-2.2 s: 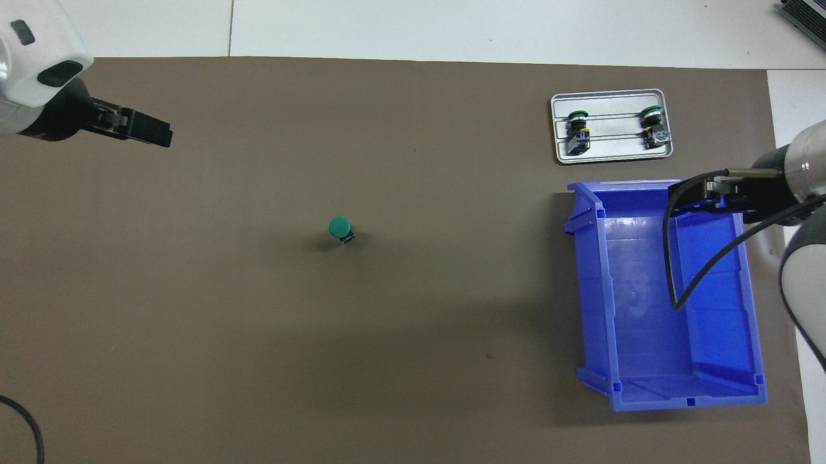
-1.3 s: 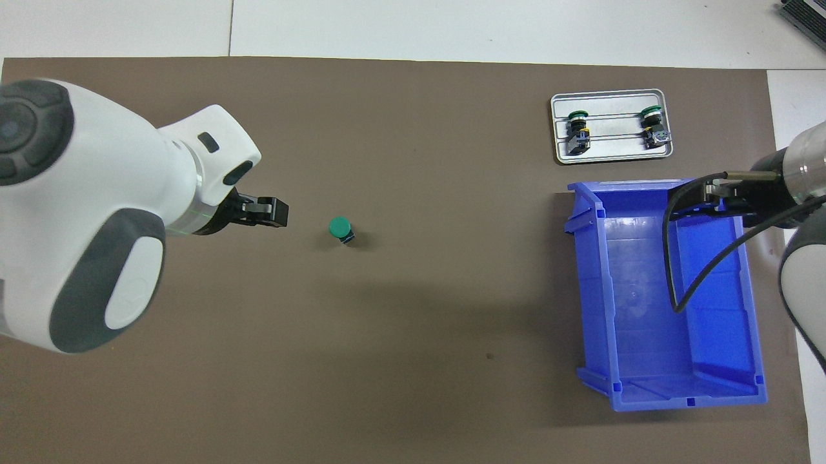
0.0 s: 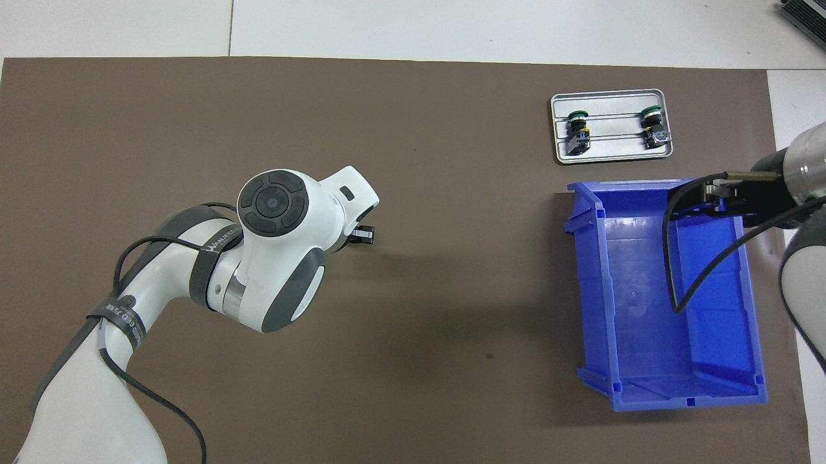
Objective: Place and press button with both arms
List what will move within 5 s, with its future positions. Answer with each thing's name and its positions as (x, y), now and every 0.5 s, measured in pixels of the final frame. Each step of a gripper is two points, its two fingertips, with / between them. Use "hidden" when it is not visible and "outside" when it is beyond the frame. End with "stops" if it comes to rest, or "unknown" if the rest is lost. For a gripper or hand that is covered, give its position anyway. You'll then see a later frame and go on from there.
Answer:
robot's left gripper: (346, 238)/(346, 238) (357, 240)/(357, 240) (349, 242)/(348, 241) (342, 242)/(342, 242) (309, 216)/(293, 215) (210, 207)/(149, 206) (138, 226)/(67, 227) (123, 238)/(51, 240) (121, 210)/(51, 213) (115, 210)/(47, 210) (117, 218)/(49, 218)
robot's right gripper: (743, 220)/(671, 214) (743, 220)/(671, 214) (739, 220)/(668, 214) (736, 221)/(665, 214) (736, 214)/(664, 208) (722, 215)/(651, 208) (639, 219)/(576, 200) (496, 229)/(447, 199) (418, 222)/(381, 188) (376, 230)/(348, 196) (367, 235)/(340, 202)

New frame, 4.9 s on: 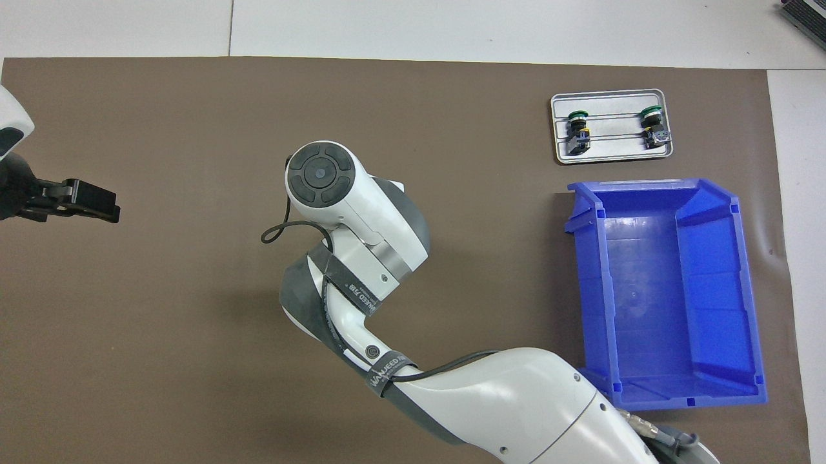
green push button: hidden hidden hidden hidden hidden hidden hidden (527, 209) (628, 214) (657, 211) (643, 215)
robot's left gripper: (116, 215)/(48, 215) (128, 229)/(62, 231) (117, 230)/(50, 234) stops
robot's right gripper: (368, 234)/(340, 200) (363, 242)/(338, 210) (357, 239)/(334, 209) (355, 236)/(338, 214) (352, 231)/(342, 217) (359, 225)/(347, 211) (427, 210)/(412, 198) (541, 210)/(520, 202) (634, 212)/(612, 209) (665, 207)/(646, 207) (654, 210)/(636, 211)

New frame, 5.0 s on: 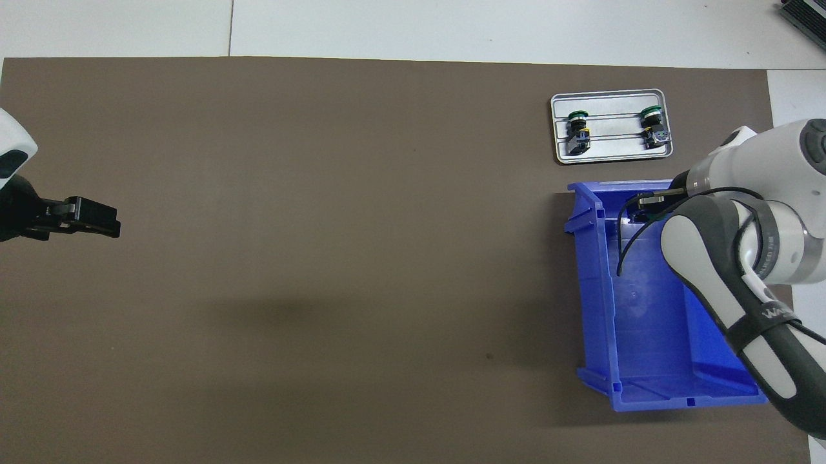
robot's right gripper: (655, 210)/(638, 211) (642, 213)/(626, 214) (657, 208)/(618, 211) (690, 208)/(639, 206) (727, 210)/(666, 205) (769, 193)/(699, 187) (759, 188)/(690, 183) (760, 188)/(691, 183) (759, 194)/(690, 190) (766, 200)/(696, 194) (763, 207)/(694, 201)

